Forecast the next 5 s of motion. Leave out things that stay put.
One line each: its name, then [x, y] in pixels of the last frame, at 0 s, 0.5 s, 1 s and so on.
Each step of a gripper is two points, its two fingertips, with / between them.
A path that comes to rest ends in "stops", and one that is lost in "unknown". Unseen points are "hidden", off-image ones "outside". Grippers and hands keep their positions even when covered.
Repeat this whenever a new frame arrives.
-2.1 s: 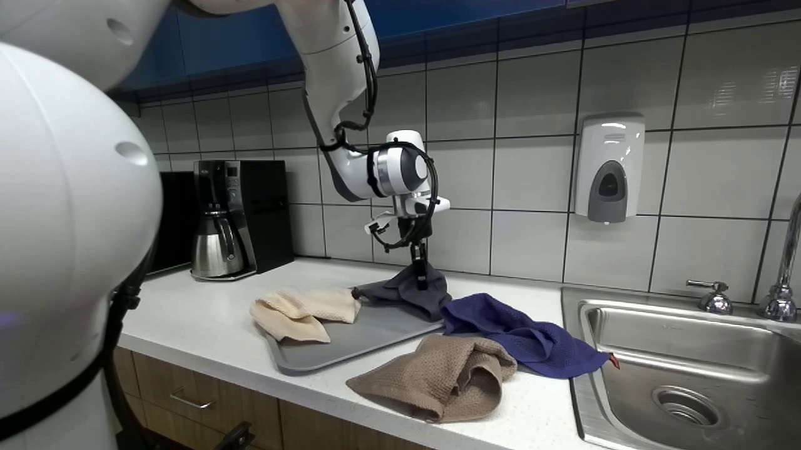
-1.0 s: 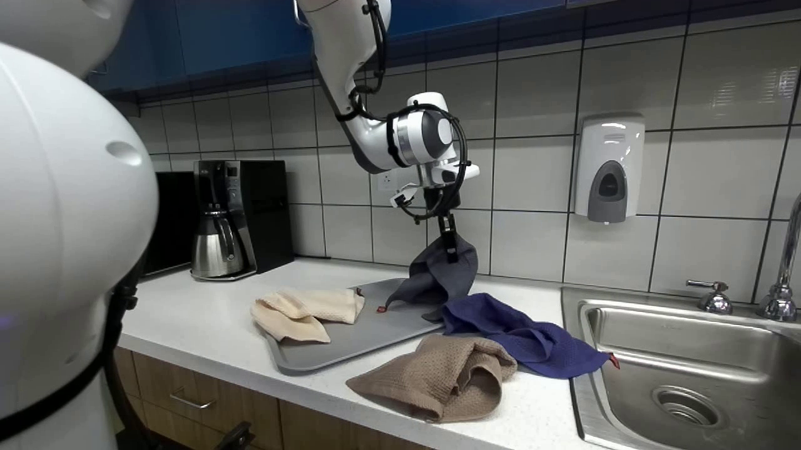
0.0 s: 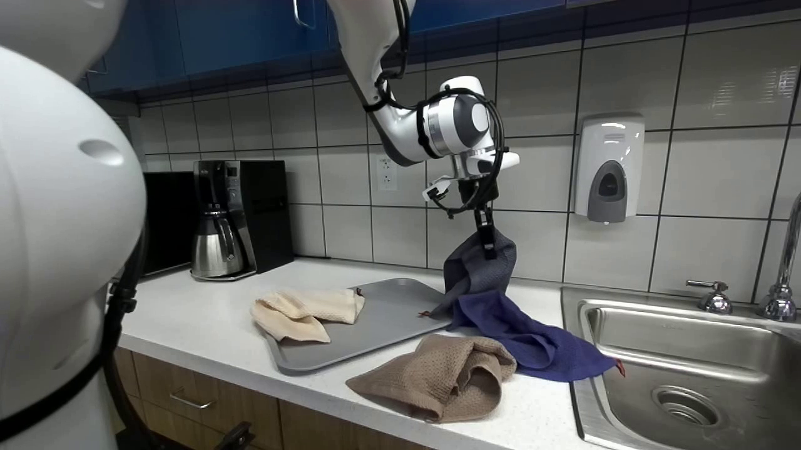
dark gray towel: [478, 273] [480, 273] [482, 273] [485, 272] [493, 271] [502, 270] [509, 270] [507, 274] [505, 279] [504, 285] [504, 289]
gripper: [493, 259]/[492, 258] [491, 258]/[491, 257] [492, 259]/[491, 258] [498, 257]/[498, 256] [507, 255]/[506, 254] [513, 257]/[513, 255] [520, 257]/[519, 255] [518, 260]/[518, 259] [511, 269]/[510, 268] [508, 280]/[508, 279] [506, 289]/[506, 288]

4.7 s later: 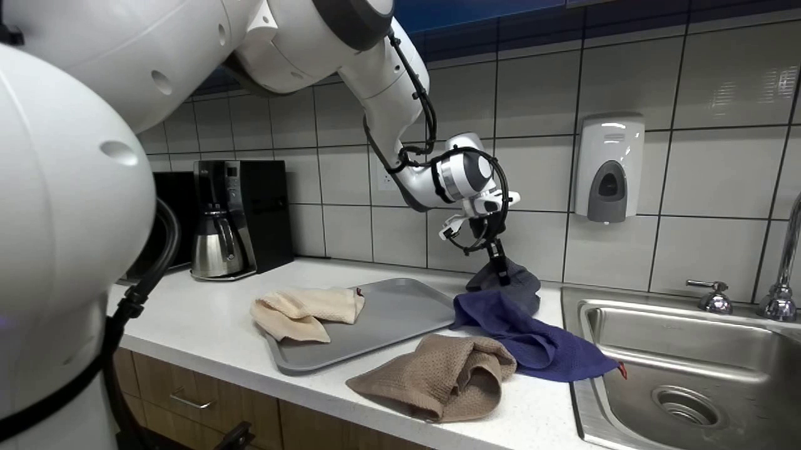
gripper: [507, 285]/[507, 284] [506, 291]/[505, 289] [505, 291]/[501, 282] [498, 286]/[492, 274] [490, 279]/[483, 268] [475, 274]/[467, 264] [454, 274]/[446, 265] [431, 273]/[423, 264] [410, 273]/[403, 264] [385, 271]/[378, 262] [357, 275]/[353, 266]

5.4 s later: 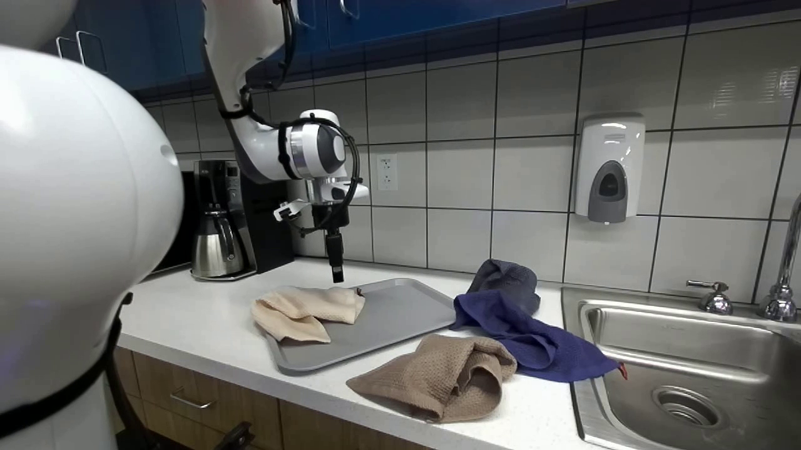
cream towel: [304, 312] [304, 312] [304, 312] [304, 312] [304, 312] [304, 313] [304, 313] [304, 311] [301, 303] [293, 292] [275, 284]
gripper: [341, 281]/[337, 271] [327, 285]/[323, 272] [312, 292]/[308, 278] [300, 302]/[297, 287] [294, 311]/[293, 295] [291, 318]/[291, 304] [291, 316]/[291, 312] [292, 311]/[291, 310] [292, 290]/[292, 289] [284, 271]/[284, 270] [271, 259]/[271, 258]

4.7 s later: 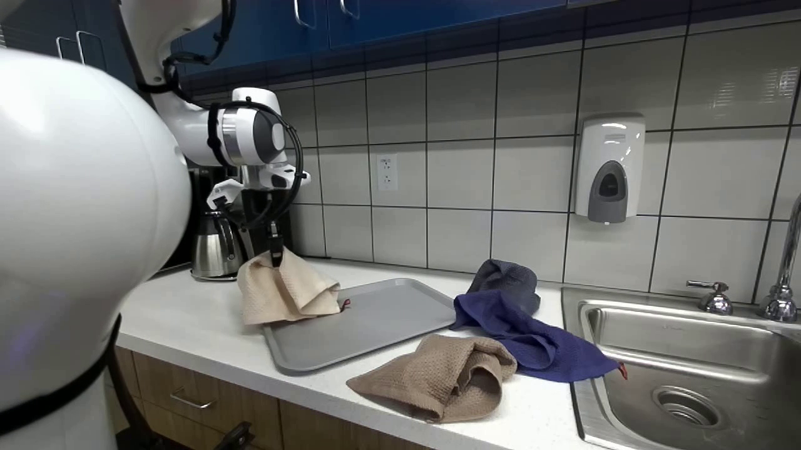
cream towel: [287, 289] [266, 281] [254, 273] [242, 273] [230, 280] [225, 285] [220, 292] [216, 298] stops
gripper: [279, 265]/[279, 264] [265, 253]/[265, 253] [252, 243]/[252, 243] [240, 244]/[239, 243] [228, 252]/[227, 251] [221, 258]/[220, 257] [220, 264]/[219, 263] [223, 272]/[222, 271] [226, 280]/[226, 279] [227, 283]/[225, 281] [233, 277]/[222, 271]

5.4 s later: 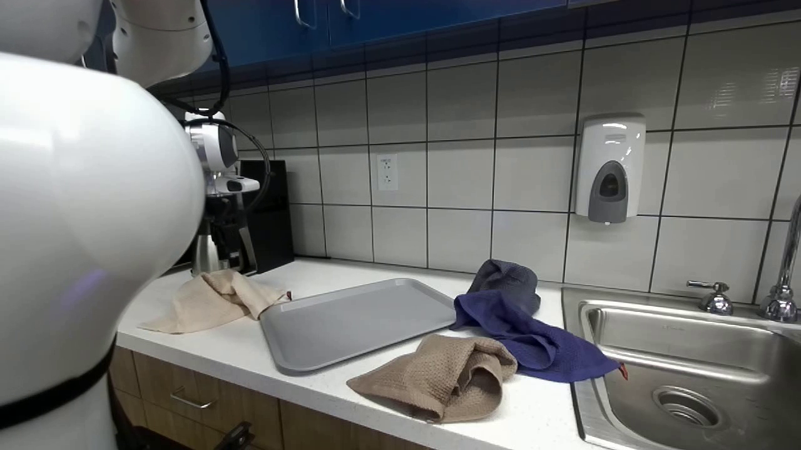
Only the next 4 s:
gripper: [237, 265]/[224, 259] [240, 254]/[227, 248] [245, 249]/[230, 244] [258, 245]/[242, 241] [279, 242]/[259, 240] [297, 245]/[273, 240] [313, 247]/[285, 241] [321, 246]/[289, 239] [323, 245]/[290, 238]

